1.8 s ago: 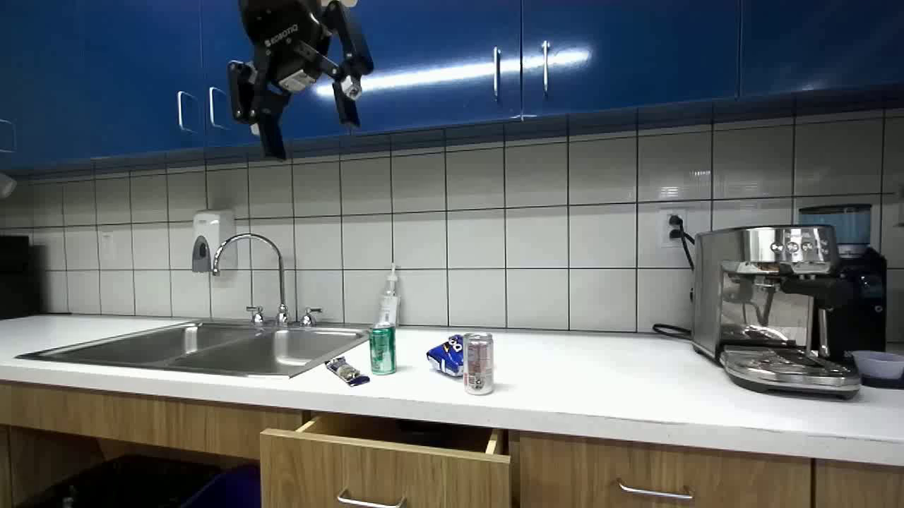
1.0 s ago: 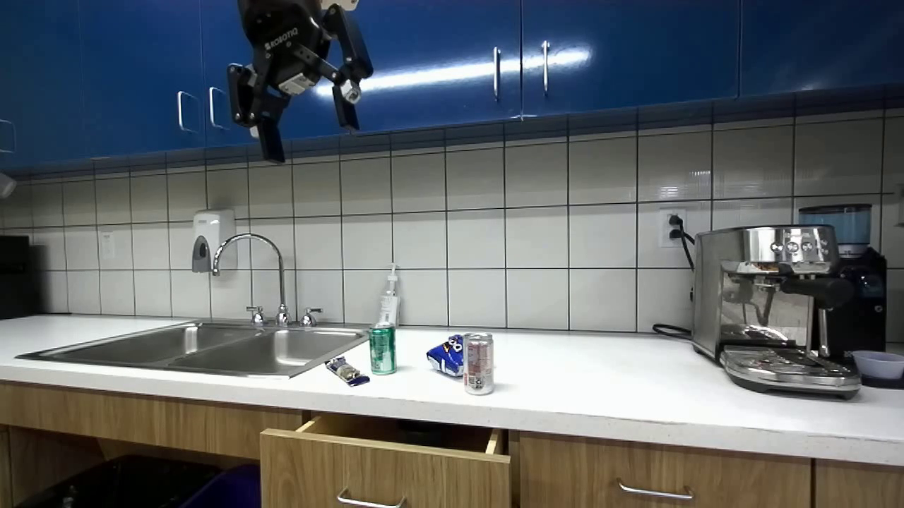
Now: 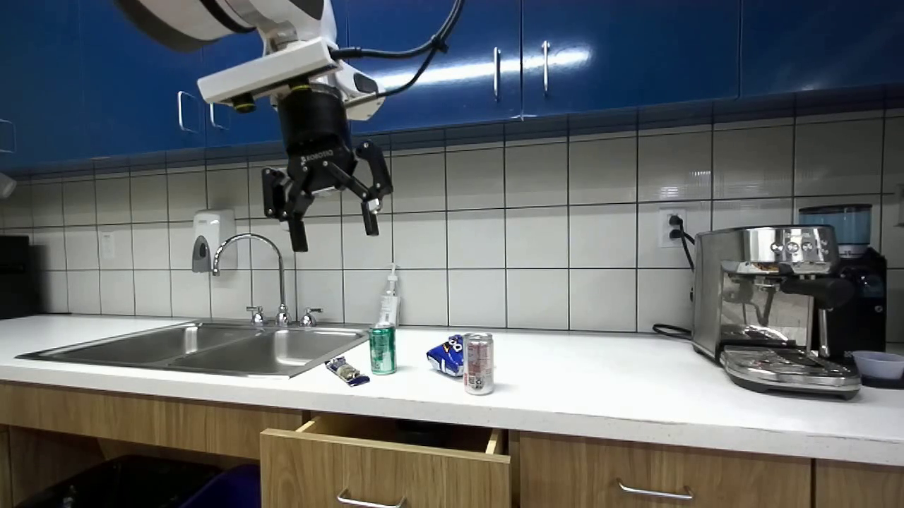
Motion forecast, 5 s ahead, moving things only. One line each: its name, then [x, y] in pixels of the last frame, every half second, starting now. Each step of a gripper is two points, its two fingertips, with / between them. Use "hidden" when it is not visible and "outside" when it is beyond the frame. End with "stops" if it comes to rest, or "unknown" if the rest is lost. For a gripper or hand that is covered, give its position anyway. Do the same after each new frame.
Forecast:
gripper: [374, 237]/[306, 252] [392, 282]/[327, 292] [396, 327]/[336, 336] [396, 331]/[337, 340] [396, 331]/[337, 340] [396, 331]/[337, 340] [396, 337]/[336, 345] [395, 364]/[340, 369] [394, 392]/[344, 391] [396, 408]/[350, 405] [397, 423]/[352, 420]

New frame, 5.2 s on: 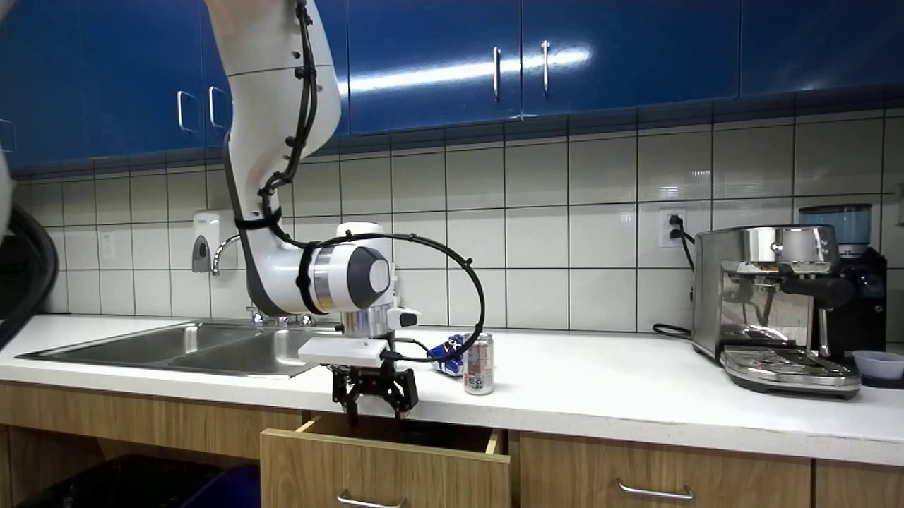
wooden drawer: [387, 463] [387, 463] [387, 463] [385, 463] [384, 464] [381, 465] [373, 468] [364, 471] stops
black bowl: [422, 439] [422, 439] [422, 439] [421, 440] [420, 441] [419, 443] [413, 451] [407, 459] stops
gripper: [399, 430]/[354, 426] [408, 434]/[363, 431] [411, 445]/[366, 442] [408, 452]/[361, 451] [404, 455]/[356, 453] [400, 462]/[350, 459] [383, 473]/[331, 470] [364, 485]/[308, 482] [363, 467]/[306, 465] [378, 418]/[321, 416] [418, 372]/[364, 370]

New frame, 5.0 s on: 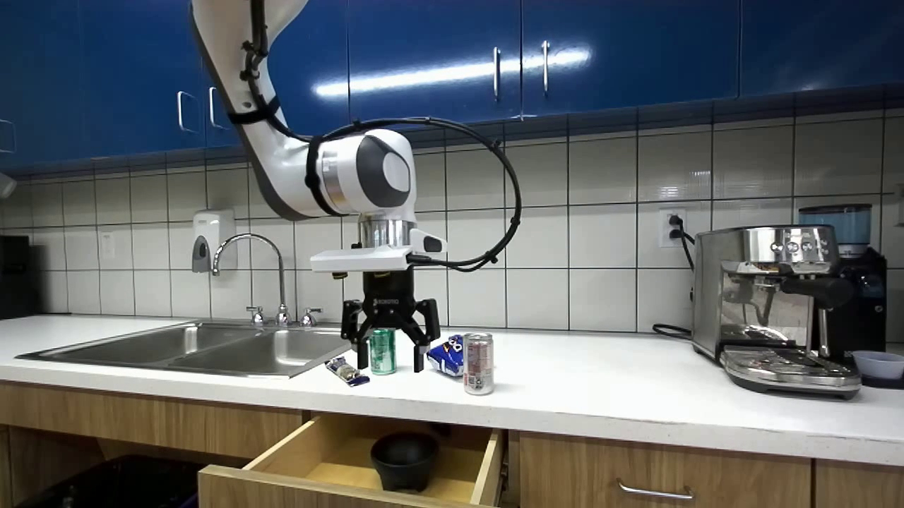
gripper: [418, 372]/[364, 370] [447, 346]/[396, 342] [461, 332]/[413, 328] [464, 331]/[417, 327] [462, 329]/[416, 324] [468, 330]/[428, 325] [480, 336]/[442, 331] [491, 343]/[454, 338] [498, 349]/[461, 344] [497, 350]/[467, 347] [497, 352]/[472, 349]

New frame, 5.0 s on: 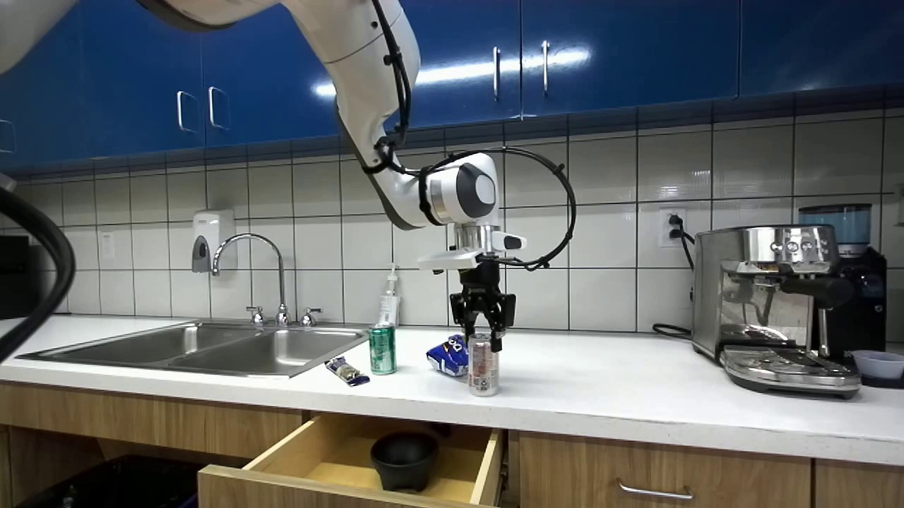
silver soda can: [483, 364] [484, 358] [479, 351] [466, 361] [459, 369] [453, 383] [446, 400] [437, 416] [427, 432] [424, 440] [424, 426]
gripper: [497, 352]/[472, 349] [499, 344]/[474, 342] [494, 339]/[468, 336] [481, 345]/[454, 343] [473, 354]/[444, 353] [468, 368]/[438, 367] [463, 380]/[433, 379] [447, 399]/[417, 397] [439, 419]/[409, 416] [439, 426]/[409, 423] [439, 412]/[409, 409]

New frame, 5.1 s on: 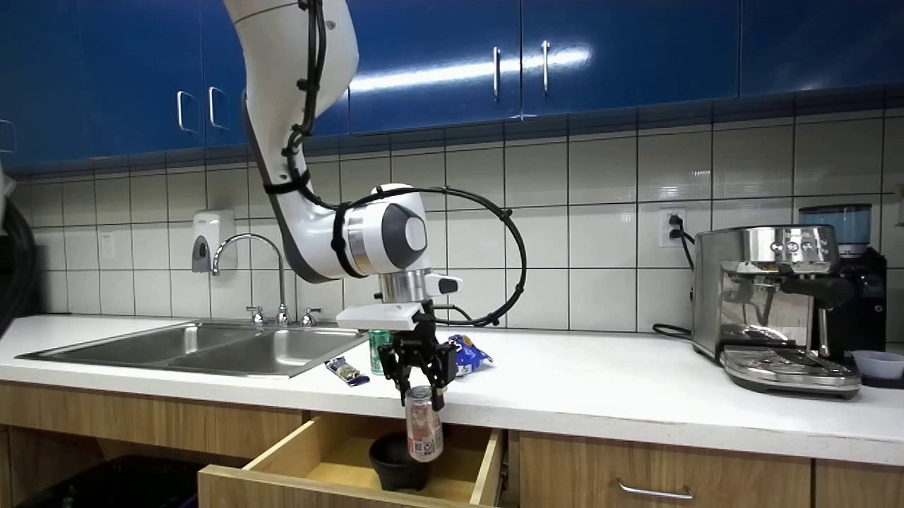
silver soda can: [424, 423] [418, 425] [417, 442] [423, 458] [431, 468] [432, 475] [434, 482] stops
gripper: [438, 409]/[408, 406] [433, 407]/[403, 404] [432, 426]/[401, 422] [439, 443]/[407, 437] [446, 456]/[415, 449] [448, 466]/[418, 458] [450, 472]/[420, 464] [458, 466]/[414, 454] [458, 448]/[414, 438] [453, 409]/[406, 404] [442, 361]/[392, 360]

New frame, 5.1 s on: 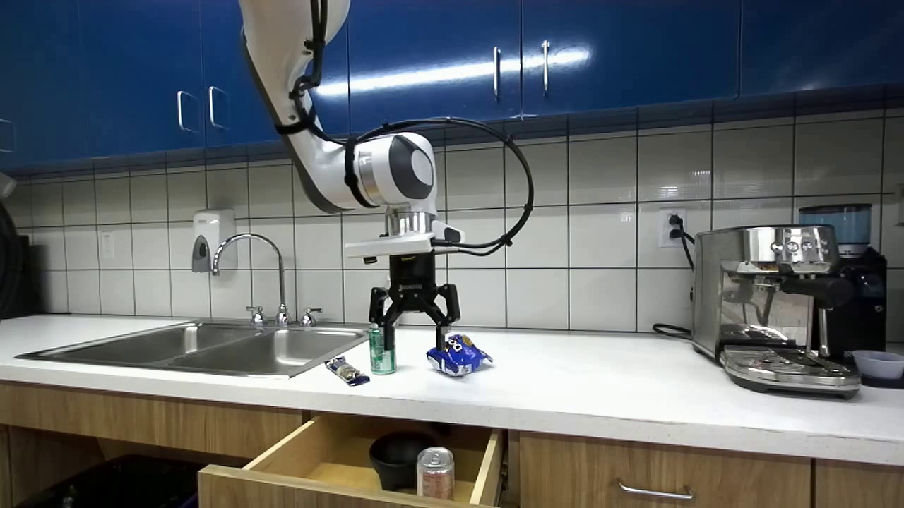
gripper: [441, 352]/[391, 352] [444, 328]/[396, 331] [441, 322]/[396, 325] [440, 322]/[396, 325] [431, 321]/[387, 324] [410, 317]/[367, 321] [409, 321]/[367, 325] [404, 328]/[364, 332] [406, 334]/[367, 338] [404, 335]/[366, 340] [398, 339]/[368, 343]

